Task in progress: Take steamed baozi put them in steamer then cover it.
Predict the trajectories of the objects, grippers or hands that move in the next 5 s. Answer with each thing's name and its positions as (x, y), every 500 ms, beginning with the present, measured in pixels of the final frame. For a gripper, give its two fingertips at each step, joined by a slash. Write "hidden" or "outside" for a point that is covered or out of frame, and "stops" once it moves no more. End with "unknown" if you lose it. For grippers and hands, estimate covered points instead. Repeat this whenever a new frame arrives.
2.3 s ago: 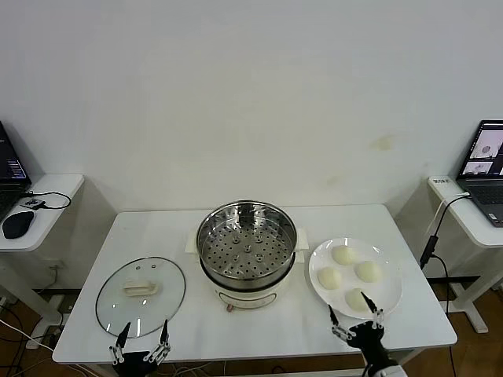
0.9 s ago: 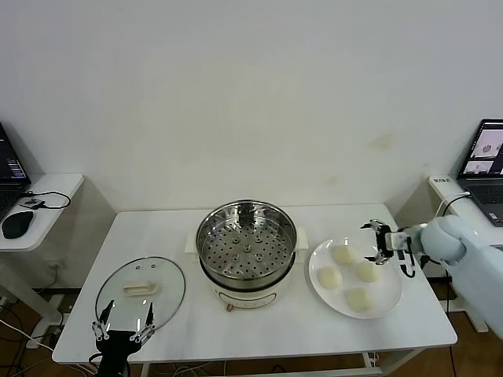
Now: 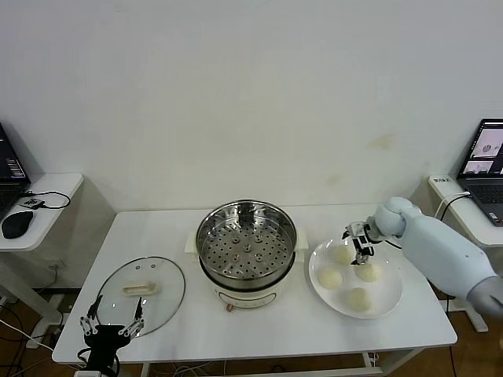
white baozi: (343, 254) (343, 254) (343, 254) (347, 244) (325, 197) (266, 199) (241, 215) (240, 224) stops
robot's left gripper: (100, 297)/(139, 298) (99, 296)/(138, 298) (99, 296)/(138, 298) (100, 294)/(139, 296) (100, 290)/(140, 292) (91, 289)/(132, 290) (88, 288)/(129, 288) (90, 287)/(130, 287) (90, 283)/(130, 284) (91, 281)/(132, 283) (95, 284)/(135, 286)
robot's right gripper: (343, 239)/(350, 263) (341, 244)/(348, 265) (343, 246)/(348, 263) (344, 223)/(349, 240) (305, 182)/(312, 201) (249, 197)/(262, 213) (232, 212)/(249, 223) (233, 218)/(253, 227) (239, 200)/(261, 218) (296, 196)/(310, 223) (343, 231)/(354, 260)

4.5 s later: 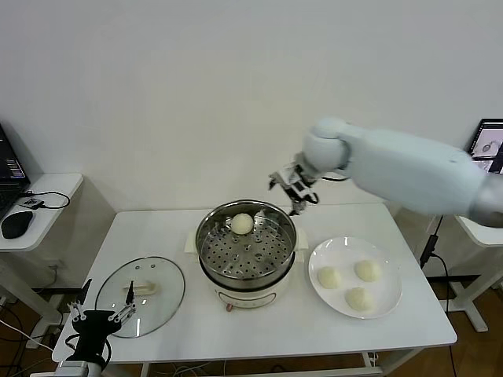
white baozi: (329, 277) (329, 277) (329, 277) (329, 277) (333, 269) (337, 262) (330, 240) (290, 241) (250, 241) (218, 241) (218, 242)
robot's right gripper: (296, 196)/(310, 223) (343, 231)/(354, 260) (343, 256)/(352, 284) (329, 263)/(337, 290) (327, 268)/(333, 289) (335, 256)/(340, 276) (324, 210)/(328, 231) (263, 209)/(266, 231) (227, 226)/(227, 247) (223, 229)/(222, 256) (259, 212)/(264, 240)

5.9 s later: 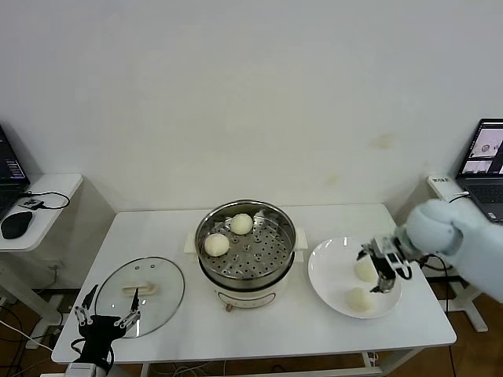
white baozi: (358, 299) (358, 299) (358, 299) (360, 293) (352, 260) (324, 218) (292, 233) (260, 249) (241, 259) stops
robot's left gripper: (97, 287)/(136, 290) (93, 289)/(133, 292) (93, 290)/(132, 292) (93, 289)/(133, 292) (96, 284)/(136, 288) (92, 284)/(132, 287) (85, 284)/(126, 286) (83, 284)/(125, 285) (85, 285)/(126, 286) (84, 281)/(125, 283) (86, 278)/(127, 280)
robot's right gripper: (364, 270)/(375, 300) (364, 282)/(374, 312) (357, 286)/(365, 312) (360, 287)/(364, 305) (358, 243)/(361, 262) (303, 202)/(308, 221) (250, 231)/(261, 248) (235, 249)/(252, 263) (233, 254)/(254, 266) (237, 234)/(263, 253) (303, 208)/(316, 236)

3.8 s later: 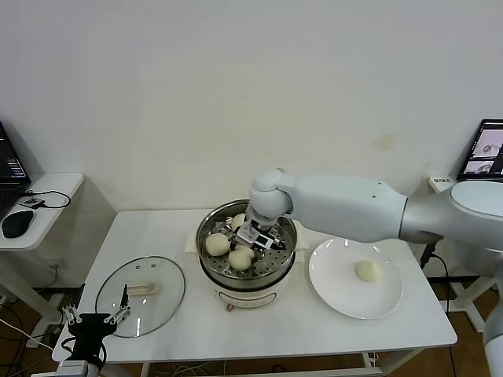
white baozi: (368, 271) (368, 271) (368, 271) (368, 271) (368, 271) (368, 271) (368, 270) (371, 265) (360, 240) (312, 207) (272, 222)
robot's right gripper: (234, 253)/(252, 265) (231, 247)/(258, 263) (268, 210)/(286, 236) (344, 222)/(354, 250) (377, 246)/(384, 274) (372, 255)/(377, 282) (367, 260)/(371, 282) (368, 261)/(371, 279) (361, 228)/(364, 247) (306, 196)/(308, 217) (271, 216)/(273, 236)

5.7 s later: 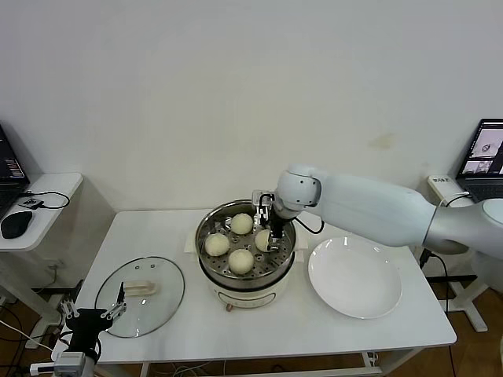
glass lid with cream handle: (140, 297) (140, 297) (140, 297) (140, 297) (140, 297) (140, 297) (140, 297) (140, 297) (138, 297) (126, 283) (112, 265)
robot's left gripper: (82, 281)/(122, 283) (81, 281)/(121, 283) (85, 287)/(124, 289) (88, 289)/(124, 297) (108, 289)/(126, 307) (118, 279)/(129, 298) (124, 268)/(132, 287) (128, 262)/(136, 280) (132, 268)/(135, 275) (125, 266)/(126, 267) (93, 245)/(94, 247)
robot's right gripper: (269, 224)/(270, 250) (271, 201)/(267, 230) (291, 182)/(272, 208) (350, 215)/(320, 226) (416, 255)/(380, 256) (435, 278)/(397, 276) (442, 289)/(403, 286) (440, 292)/(402, 290) (436, 294)/(398, 292) (427, 293)/(390, 293) (415, 293)/(379, 294)

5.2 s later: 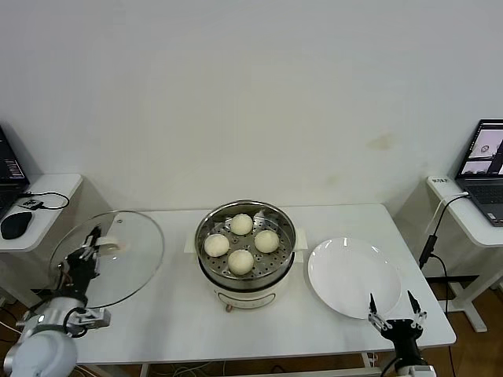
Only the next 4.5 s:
glass lid with cream handle: (107, 258) (164, 249) (210, 241) (233, 239) (245, 239) stops
robot's left gripper: (95, 229)/(97, 231) (157, 216)/(159, 218) (206, 208)/(206, 210) (233, 205)/(234, 207) (242, 208)/(242, 210) (242, 209)/(243, 211) (236, 206)/(239, 222) (197, 229)/(219, 252) (136, 279)/(174, 285) (124, 317)/(161, 315)
robot's right gripper: (408, 292)/(373, 293) (393, 295)/(359, 298) (382, 296)/(350, 301) (376, 298)/(344, 303) (374, 301)/(342, 306) (372, 302)/(341, 308) (370, 302)/(339, 308) (369, 302)/(337, 309) (365, 306)/(333, 315) (358, 310)/(327, 321)

